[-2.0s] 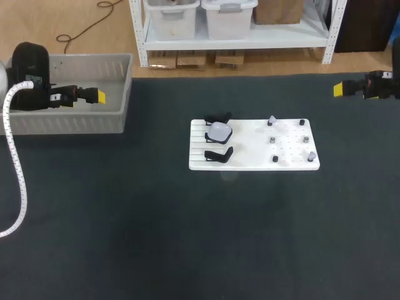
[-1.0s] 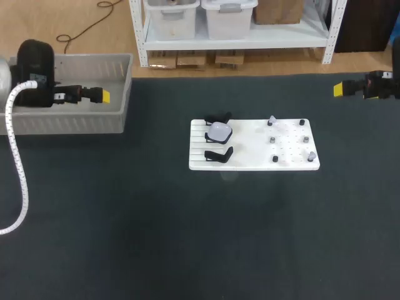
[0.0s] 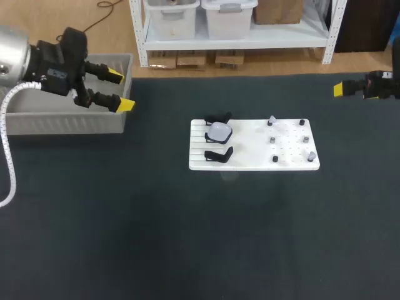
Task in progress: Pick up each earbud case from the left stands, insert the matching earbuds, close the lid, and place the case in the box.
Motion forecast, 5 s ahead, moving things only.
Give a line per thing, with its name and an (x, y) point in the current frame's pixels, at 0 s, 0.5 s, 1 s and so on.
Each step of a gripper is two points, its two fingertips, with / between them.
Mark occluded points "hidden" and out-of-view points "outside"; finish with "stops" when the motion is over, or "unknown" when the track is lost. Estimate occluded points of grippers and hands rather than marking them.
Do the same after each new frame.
robot's left gripper: (121, 80)/(131, 104) (153, 91)/(155, 118) (173, 105)/(171, 131) (181, 107)/(179, 132) (186, 111)/(182, 137) (197, 122)/(194, 148) (202, 118)/(198, 143) (212, 116)/(208, 141) (217, 119)/(213, 144) (218, 122)/(216, 141) (217, 115)/(215, 140)

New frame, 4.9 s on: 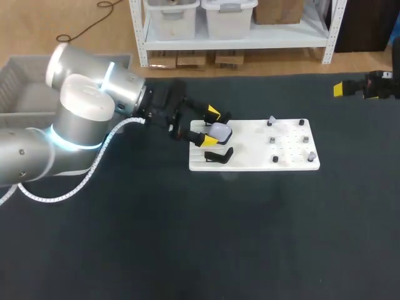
lavender earbud case: (219, 133) (219, 133) (219, 133) (219, 133) (220, 133) (220, 133) (220, 133) (220, 133) (219, 127) (216, 118) (215, 115)
robot's left gripper: (218, 117)/(216, 141) (212, 117)/(210, 141) (213, 125)/(212, 144) (215, 125)/(214, 141) (216, 126)/(215, 140) (218, 127)/(217, 140) (218, 128)/(218, 140) (219, 129)/(219, 140) (219, 127)/(218, 134) (218, 119)/(217, 125) (216, 116)/(215, 123)

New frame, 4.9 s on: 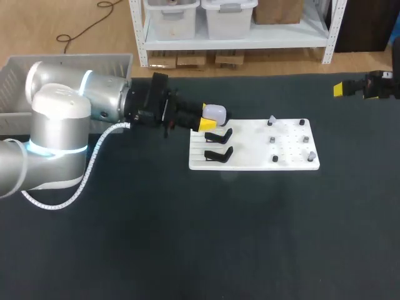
lavender earbud case: (214, 115) (219, 116) (223, 118) (222, 119) (223, 122) stops
robot's left gripper: (216, 116)/(215, 123) (216, 116)/(215, 123) (225, 118)/(224, 125) (225, 118)/(224, 125) (226, 124)/(225, 131) stops
robot's right gripper: (336, 93)/(364, 95) (336, 93)/(364, 95) (335, 93)/(363, 94) (320, 100)/(347, 99) (291, 116)/(318, 105) (278, 126)/(306, 114) (266, 135)/(295, 121) (238, 141)/(268, 127) (225, 136)/(255, 125) (223, 135)/(253, 124) (225, 132)/(255, 122)

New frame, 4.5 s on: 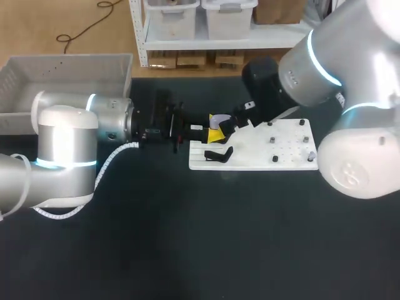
robot's right gripper: (223, 135)/(253, 124) (225, 132)/(255, 122) (228, 120)/(260, 112) (244, 114)/(275, 101) (287, 136)/(325, 122) (293, 157)/(332, 146) (295, 159)/(334, 148) (297, 156)/(335, 145) (304, 158)/(336, 146) (306, 161)/(325, 151) (306, 161)/(323, 152)

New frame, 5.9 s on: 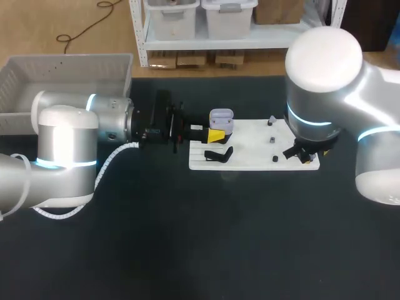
lavender earbud: (312, 156) (314, 145) (315, 135) (307, 125) (284, 116) (265, 112) (246, 108) (232, 104) (235, 101) (238, 99) (228, 104)
robot's right gripper: (309, 159)/(321, 153) (312, 159)/(318, 155) (313, 151)/(320, 148) (304, 123)/(312, 121) (282, 118)/(290, 117) (273, 113)/(281, 112) (236, 109)/(244, 109) (230, 105)/(237, 105) (240, 100)/(247, 101) (237, 101)/(244, 102) (227, 106)/(233, 107)

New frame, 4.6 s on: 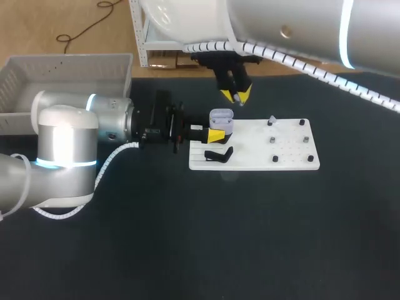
lavender earbud: (238, 99) (225, 106) (222, 114) (223, 115) (224, 116) (224, 118) stops
robot's right gripper: (238, 101)/(245, 101) (226, 107)/(232, 108) (222, 115)/(228, 116) (222, 115)/(228, 115) (224, 117)/(229, 118) (225, 119)/(231, 119) (224, 119)/(232, 121) (214, 89)/(248, 95) (252, 77)/(293, 84) (265, 78)/(305, 91) (267, 77)/(304, 94)

